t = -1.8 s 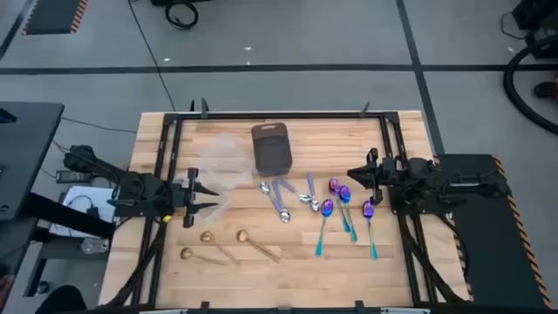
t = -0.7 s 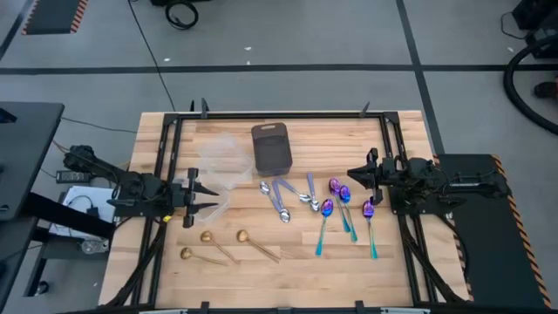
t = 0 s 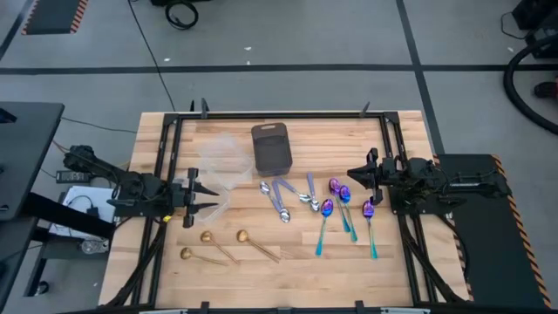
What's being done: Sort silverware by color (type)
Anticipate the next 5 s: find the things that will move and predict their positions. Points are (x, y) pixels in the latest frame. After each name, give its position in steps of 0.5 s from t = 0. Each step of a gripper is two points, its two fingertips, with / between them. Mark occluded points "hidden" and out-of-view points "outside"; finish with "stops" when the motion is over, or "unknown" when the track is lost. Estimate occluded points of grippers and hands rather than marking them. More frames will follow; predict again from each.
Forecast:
robot's left gripper: (219, 195)/(218, 204) (219, 194)/(218, 203) (217, 192)/(216, 200) (217, 189)/(216, 197) (218, 176)/(219, 184) (225, 176)/(225, 184) (226, 187)/(226, 194) stops
robot's right gripper: (347, 173)/(347, 171) (347, 173)/(347, 171) (354, 166)/(354, 164) (350, 165)/(350, 163) (339, 164)/(339, 162) (315, 168)/(316, 166) (294, 177)/(295, 175) (290, 192)/(291, 190) (291, 205)/(292, 202) (290, 207)/(293, 202) (289, 200)/(292, 194)

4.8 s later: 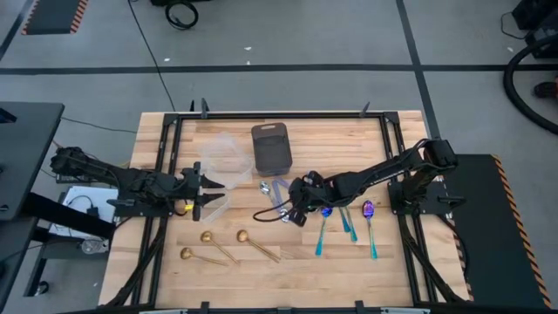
robot's right gripper: (290, 201)/(293, 196) (284, 202)/(288, 194) (284, 198)/(288, 189) (287, 198)/(292, 190) (291, 195)/(295, 187) (295, 192)/(299, 185) (297, 191)/(299, 188) (291, 194)/(291, 193) (285, 195)/(285, 195) (283, 199)/(288, 191) (285, 202)/(290, 195)

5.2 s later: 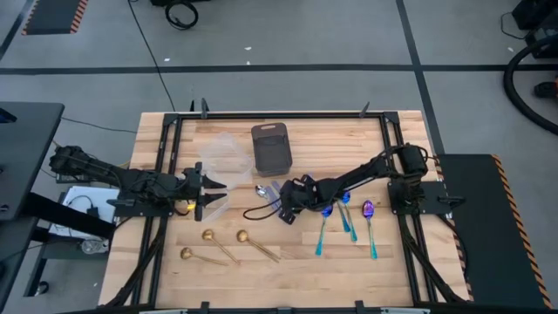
silver spoon with lavender handle: (286, 194) (283, 196) (284, 194) (280, 187) (273, 172) (268, 150) (268, 143) (268, 143) (271, 144) (274, 151) (275, 155)
robot's right gripper: (286, 204)/(289, 199) (288, 202)/(289, 201) (287, 199)/(288, 197) (284, 193)/(285, 191) (276, 176)/(277, 175) (271, 150)/(272, 148) (268, 144)/(269, 143) (272, 147)/(273, 146) (274, 147)/(276, 146) (275, 152)/(277, 150) (272, 150)/(278, 144)

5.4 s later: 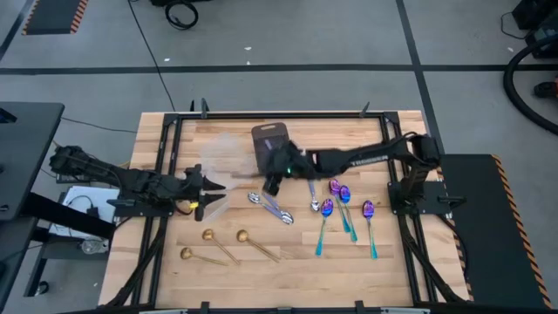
robot's left gripper: (225, 189)/(226, 196) (225, 196)/(225, 203) (228, 208)/(228, 216) (228, 218)/(228, 226) (223, 236)/(224, 244) (216, 239)/(216, 247) (215, 238)/(213, 245) (220, 237)/(218, 244) (220, 238)/(218, 245) (216, 238)/(213, 244) (212, 243)/(212, 244)
robot's right gripper: (260, 171)/(264, 162) (255, 201)/(258, 192) (254, 210)/(256, 200) stops

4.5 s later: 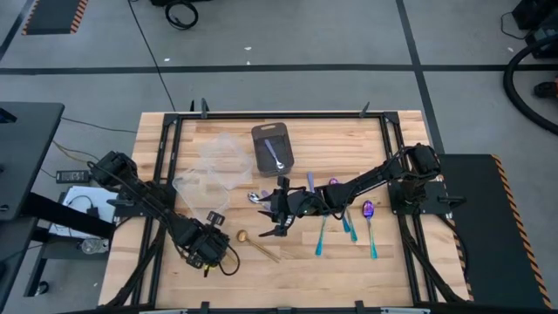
gold spoon: (217, 245) (216, 245) (216, 245) (215, 236) (215, 215) (212, 202) (208, 197) (205, 196) hidden hidden hidden
robot's left gripper: (216, 238)/(213, 244) (212, 243)/(212, 244) (212, 239)/(211, 240) (215, 232)/(215, 232) (218, 211)/(219, 212) (200, 197)/(200, 198) (194, 192)/(194, 192) (191, 190)/(191, 191) (193, 191)/(192, 191) (195, 187)/(193, 191) (194, 183)/(192, 192)

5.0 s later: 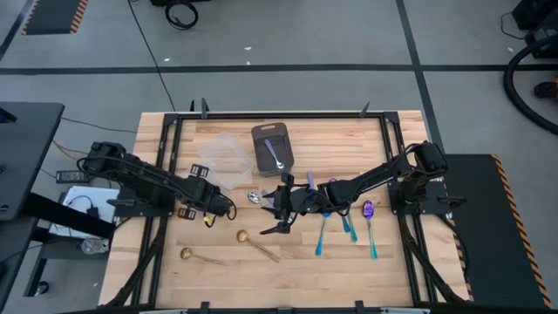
robot's left gripper: (194, 183)/(192, 192) (197, 182)/(195, 190) (211, 202)/(210, 210) (224, 228)/(222, 237) (221, 239)/(219, 248) (212, 248)/(211, 257) (201, 256)/(200, 264) (195, 258)/(194, 267) (194, 256)/(193, 265) (195, 251)/(194, 260) (195, 253)/(194, 257)

